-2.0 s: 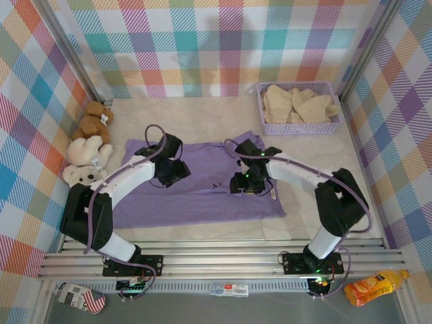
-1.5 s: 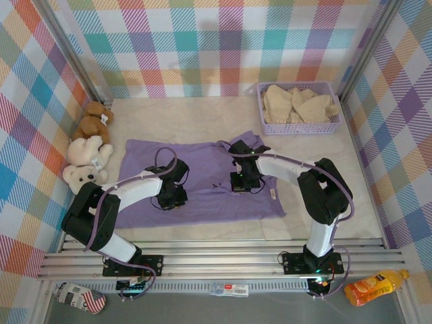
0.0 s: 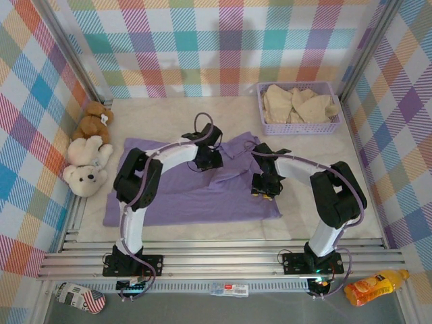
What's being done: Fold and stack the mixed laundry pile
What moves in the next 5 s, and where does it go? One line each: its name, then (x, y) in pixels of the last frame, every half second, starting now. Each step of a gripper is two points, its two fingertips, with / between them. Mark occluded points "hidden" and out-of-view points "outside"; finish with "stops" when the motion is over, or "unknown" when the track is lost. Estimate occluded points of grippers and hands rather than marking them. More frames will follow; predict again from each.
robot's left gripper: (212, 167)/(219, 166) (220, 169)/(221, 169) (212, 164)/(212, 164) (203, 165)/(204, 165) (188, 157)/(195, 155) (154, 139)/(163, 134) (153, 139)/(161, 133) (143, 147)/(152, 141) (128, 137)/(136, 130) (133, 146)/(136, 144) (134, 140)/(134, 140)
robot's right gripper: (256, 194)/(264, 196) (257, 194)/(264, 196) (258, 194)/(264, 196) (258, 194)/(265, 196) (259, 191)/(270, 194) (253, 145)/(264, 149) (252, 139)/(259, 142) (255, 138)/(255, 139) (250, 116)/(250, 116) (249, 114)/(250, 115) (254, 114)/(254, 114)

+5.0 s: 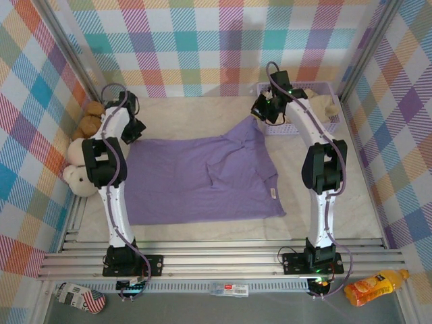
purple t-shirt: (196, 180) (198, 185) (199, 191) stops
robot's left gripper: (134, 140)/(134, 140) (131, 148)/(131, 147) (125, 164)/(125, 164) (115, 187)/(132, 173) (160, 185)/(174, 173) (160, 192)/(173, 180) (157, 193)/(171, 181) (155, 194)/(170, 182) (171, 185)/(187, 175) (173, 197)/(189, 188) (172, 195)/(189, 187)
robot's right gripper: (254, 114)/(254, 114) (265, 142)/(265, 143) (271, 167)/(272, 167) (264, 174)/(273, 181) (240, 192)/(248, 192) (237, 190)/(243, 190) (242, 191)/(242, 191) (227, 189)/(236, 188) (259, 188)/(269, 191) (255, 198)/(263, 201) (262, 194)/(262, 195)

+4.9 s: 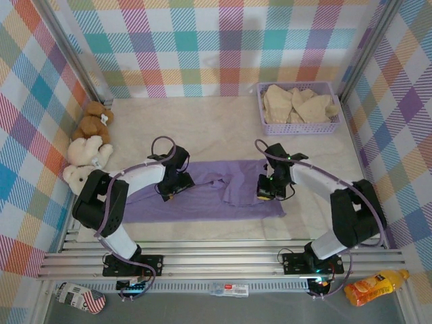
robot's left gripper: (172, 196)/(189, 188) (172, 194)/(189, 185) (195, 185)/(209, 180) (223, 204)/(233, 204) (230, 198)/(230, 198) (217, 213)/(221, 213) (199, 184)/(215, 179) (180, 174)/(186, 172) (178, 175)/(183, 173) (176, 173)/(186, 170) (167, 178)/(175, 176)
robot's right gripper: (260, 197)/(260, 197) (267, 207)/(271, 208) (264, 194)/(272, 196) (264, 198)/(267, 200) (264, 200)/(268, 201) (269, 199)/(273, 201) (266, 183)/(271, 185) (269, 175)/(276, 179) (273, 173)/(273, 173) (276, 175)/(281, 178) (250, 190)/(259, 191)

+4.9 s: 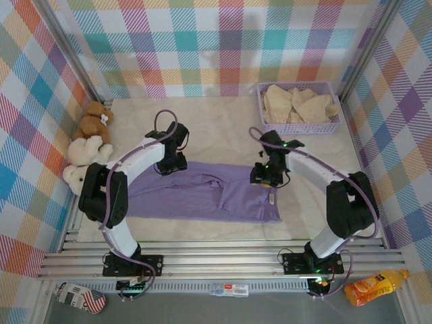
purple t-shirt: (196, 191) (195, 188) (202, 187) (203, 189) (205, 185) (211, 176) (220, 172) stops
robot's left gripper: (169, 172)/(179, 169) (166, 188)/(173, 187) (187, 194)/(195, 191) (185, 180)/(194, 176) (184, 200)/(184, 200) (206, 193)/(206, 193) (217, 155)/(221, 153) (197, 121)/(200, 119) (196, 128)/(198, 126) stops
robot's right gripper: (254, 182)/(263, 184) (242, 185)/(251, 186) (224, 138)/(232, 140) (230, 141)/(240, 143) (232, 168)/(243, 171) (211, 135)/(221, 138) (235, 134)/(247, 138) (240, 195)/(252, 196) (240, 215)/(251, 216) (245, 215)/(246, 215) (254, 235)/(256, 235)

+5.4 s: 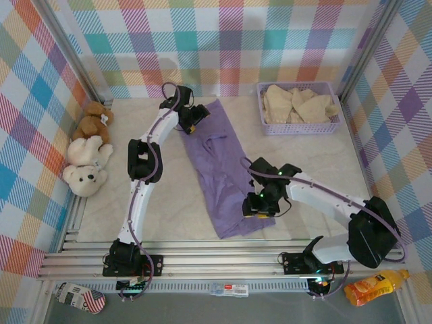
purple t-shirt: (223, 171) (223, 171) (223, 171) (222, 173) (217, 175) (217, 175) (217, 175) (216, 174) (215, 174) (215, 172) (215, 170)
robot's left gripper: (194, 128)/(206, 116) (188, 125)/(202, 115) (186, 130)/(198, 120) (186, 129)/(197, 119) (186, 129)/(197, 118) (186, 129)/(197, 118) (186, 129)/(197, 118) (187, 128)/(197, 116) (187, 124)/(200, 109) (173, 114)/(189, 99) (191, 144)/(195, 141)
robot's right gripper: (246, 216)/(257, 216) (223, 224)/(230, 220) (219, 226)/(226, 221) (223, 229)/(224, 229) (221, 241)/(227, 236) (205, 235)/(214, 227) (209, 228)/(209, 228) (210, 234)/(211, 233) (210, 220)/(220, 213) (228, 190)/(244, 186) (235, 181)/(248, 181)

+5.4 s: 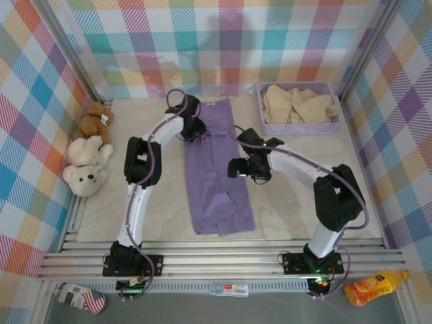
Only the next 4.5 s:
robot's left gripper: (196, 137)/(202, 133) (185, 143)/(203, 135) (189, 192)/(206, 193) (197, 210)/(208, 215) (196, 217)/(205, 222) (196, 215)/(196, 215) (189, 221)/(189, 221) (179, 226)/(193, 233) (185, 169)/(200, 166) (197, 157)/(209, 153)
robot's right gripper: (234, 175)/(256, 176) (229, 184)/(246, 186) (227, 190)/(237, 191) (228, 193)/(237, 194) (230, 197)/(239, 199) (230, 197)/(239, 199) (232, 196)/(240, 198) (231, 194)/(241, 197) (226, 201)/(238, 200) (224, 215)/(233, 212)

